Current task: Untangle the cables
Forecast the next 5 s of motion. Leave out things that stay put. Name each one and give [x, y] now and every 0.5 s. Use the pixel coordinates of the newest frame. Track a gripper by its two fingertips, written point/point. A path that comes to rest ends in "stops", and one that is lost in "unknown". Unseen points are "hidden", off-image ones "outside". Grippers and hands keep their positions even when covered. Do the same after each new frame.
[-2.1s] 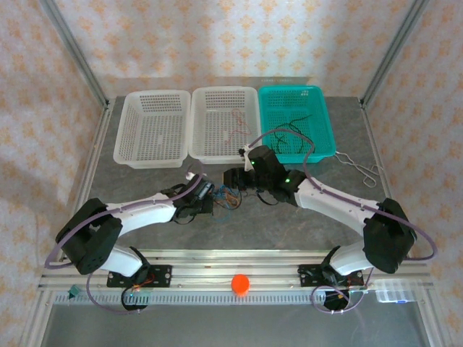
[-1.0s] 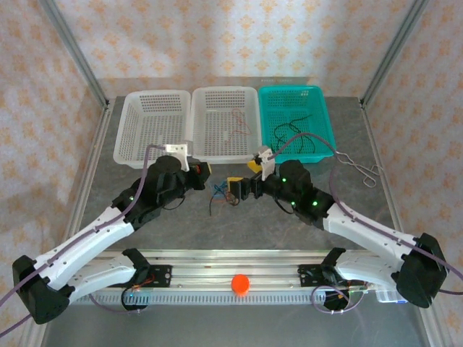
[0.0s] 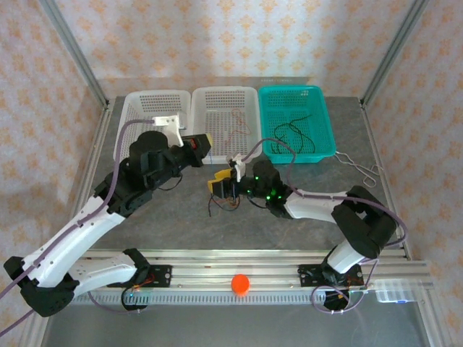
blue cable: [219, 179] [215, 163] [214, 150] [215, 144] [212, 141] [201, 139] [171, 123] [169, 117] [167, 107] [161, 113] [160, 107]
robot's left gripper: [209, 136]/[209, 136] [207, 116]/[207, 116] [200, 95]/[200, 95] [197, 83]/[197, 83] [198, 81]/[198, 81] [168, 68]/[168, 68] [147, 64]/[147, 64] [135, 41]/[135, 41] [129, 43]/[130, 43] [127, 36]/[128, 36] [127, 41]/[127, 41]
robot's right gripper: [209, 183]/[215, 176] [207, 182]/[212, 178] [208, 186]/[213, 182] [214, 192]/[219, 189] [227, 189]/[233, 185] [228, 182]/[235, 177] [225, 161]/[237, 154] [226, 151]/[250, 144] [236, 145]/[262, 142] [235, 139]/[260, 136] [232, 136]/[257, 132]

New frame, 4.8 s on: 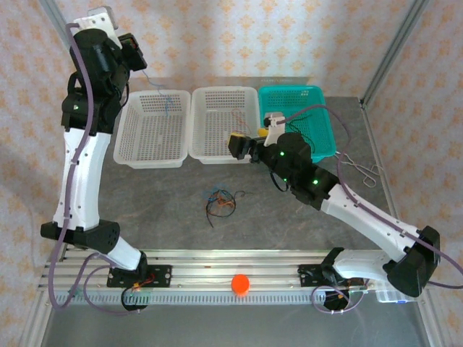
blue cable: [161, 94] [158, 127] [164, 131] [168, 133] stops
orange cable: [221, 204] [221, 204] [221, 204] [221, 204] [221, 204] [221, 204] [221, 204] [221, 204] [220, 203] [219, 202] [217, 194]
robot's left gripper: [126, 37]/[126, 37] [141, 70]/[141, 70] [151, 99]/[151, 99] [142, 117]/[150, 114] [134, 118]/[152, 111] [161, 146]/[178, 143] [190, 185]/[202, 183] [193, 200]/[203, 195] [191, 199]/[201, 194] [191, 198]/[202, 193] [194, 198]/[208, 192]
robot's right gripper: [233, 135]/[258, 131] [227, 139]/[250, 134] [224, 142]/[246, 137] [222, 147]/[241, 143] [225, 149]/[246, 145] [228, 172]/[248, 169] [231, 198]/[241, 194] [225, 205]/[233, 199] [224, 208]/[232, 201] [225, 203]/[227, 201] [224, 191]/[225, 190]

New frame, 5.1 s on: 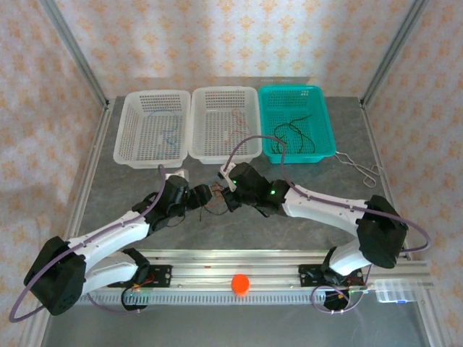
orange cable: [216, 192] [224, 185] [232, 177] [238, 174] [239, 185] [238, 187] [236, 190] [236, 189] [236, 184] [236, 177] [238, 169]
thick black cable: [214, 202] [222, 194] [230, 185] [237, 181] [239, 194] [237, 196] [235, 197] [234, 197] [237, 205] [242, 202] [240, 200]
blue cable: [216, 186] [222, 177] [229, 169] [234, 165] [233, 180] [231, 182] [230, 184] [229, 184] [233, 195] stops
thin black cable: [221, 191] [228, 182] [235, 173] [241, 169] [241, 183] [239, 185] [237, 186] [236, 186] [238, 194] [237, 190] [232, 191]
robot's left gripper: [195, 196]/[209, 191] [195, 187]/[210, 186] [190, 153]/[209, 161] [206, 154]/[219, 170] [222, 165]/[228, 180] [228, 171]/[232, 183] [232, 174]/[233, 180] [234, 176]/[234, 176] [231, 170]/[231, 171] [230, 164]/[230, 164] [230, 162]/[230, 162]
robot's right gripper: [225, 192]/[225, 192] [234, 192]/[234, 192] [243, 175]/[244, 175] [248, 171]/[248, 171] [247, 181]/[247, 181] [244, 182]/[244, 182] [242, 183]/[242, 183] [242, 183]/[243, 181] [252, 186]/[262, 177] [247, 184]/[256, 177] [235, 183]/[242, 176]

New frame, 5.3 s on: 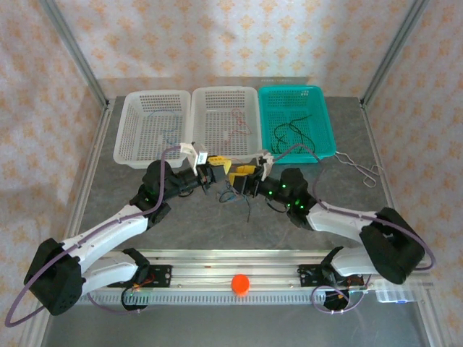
orange cable: [239, 165] [241, 160] [234, 151] [226, 140] [217, 130] [198, 127] [184, 123] [194, 119] [203, 125] [213, 132] [215, 135]
thick black cable: [238, 198] [246, 198] [248, 199] stops
blue cable: [233, 196] [241, 200] [244, 201] [247, 203] stops
thin black cable: [230, 192] [231, 198] [232, 200] stops
robot's left gripper: [230, 161]/[230, 162] [231, 152]/[231, 152] [229, 134]/[229, 134] [225, 114]/[225, 114] [206, 106]/[206, 106] [183, 105]/[183, 105] [166, 105]/[166, 105] [184, 100]/[184, 100] [204, 105]/[204, 105] [210, 114]/[222, 112] [190, 123]/[207, 119]
robot's right gripper: [230, 175]/[237, 170] [231, 174]/[237, 172] [240, 182]/[246, 182] [241, 184]/[248, 184] [245, 178]/[259, 177] [237, 158]/[256, 160] [234, 143]/[254, 146] [240, 138]/[261, 142] [242, 139]/[263, 144] [248, 143]/[269, 149] [246, 168]/[267, 171]

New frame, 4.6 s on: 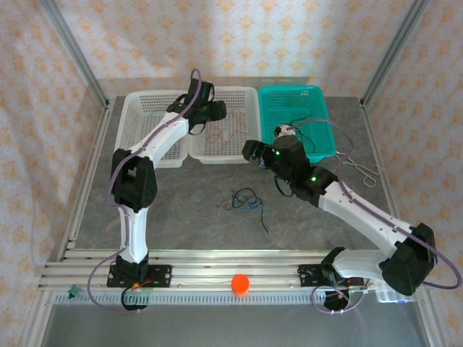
thick black cable: [250, 202] [250, 202] [250, 202] [250, 202] [250, 202] [247, 198] [238, 197] [238, 199] [240, 199] [239, 196] [238, 189]
blue cable: [250, 205] [250, 205] [250, 205] [250, 205] [249, 205] [245, 201] [236, 202] [238, 207] [239, 208] [238, 207] [238, 201]
thin black cable: [234, 202] [234, 202] [234, 202] [234, 202] [234, 202] [234, 201] [225, 202] [223, 209] stops
robot's left gripper: [208, 111]/[221, 110] [185, 128]/[203, 123] [191, 156]/[209, 153] [195, 166]/[212, 164] [196, 165]/[212, 163] [196, 165]/[212, 163] [201, 172]/[217, 171] [205, 174]/[220, 173] [205, 185]/[219, 184] [209, 187]/[225, 186] [212, 191]/[230, 189]
robot's right gripper: [248, 145]/[270, 151] [246, 173]/[267, 176] [254, 188]/[271, 191] [249, 189]/[261, 196] [246, 195]/[259, 202] [246, 193]/[247, 194] [235, 178]/[235, 178] [246, 190]/[251, 192] [242, 185]/[250, 187] [245, 184]/[245, 184] [239, 171]/[239, 171]

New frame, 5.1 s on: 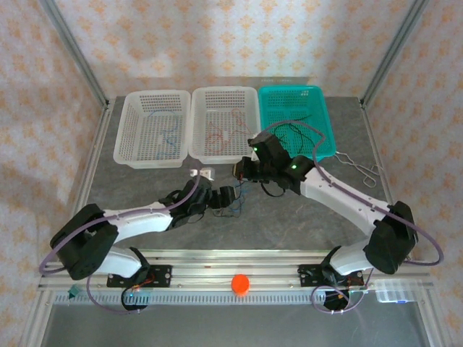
thick black cable: [237, 187] [237, 179] [239, 162] [240, 154] [242, 145] [248, 115] [274, 134] [291, 130] [304, 135] [298, 135] [290, 135]
thin black cable: [226, 210] [230, 208] [236, 207] [237, 207] stops
robot's left gripper: [214, 193]/[232, 191] [220, 194]/[239, 193] [220, 196]/[239, 194] [220, 196]/[239, 194] [220, 196]/[238, 194] [220, 196]/[239, 195] [217, 192]/[237, 192] [211, 167]/[234, 166] [206, 146]/[228, 142] [220, 141]/[242, 139] [224, 151]/[246, 150]
robot's right gripper: [237, 171]/[237, 171] [235, 165]/[235, 165] [239, 142]/[239, 142] [240, 132]/[240, 132] [243, 121]/[243, 121] [266, 90]/[266, 90] [280, 108]/[280, 108] [304, 101]/[304, 101] [327, 97]/[327, 97] [301, 105]/[301, 105] [286, 108]/[298, 113]

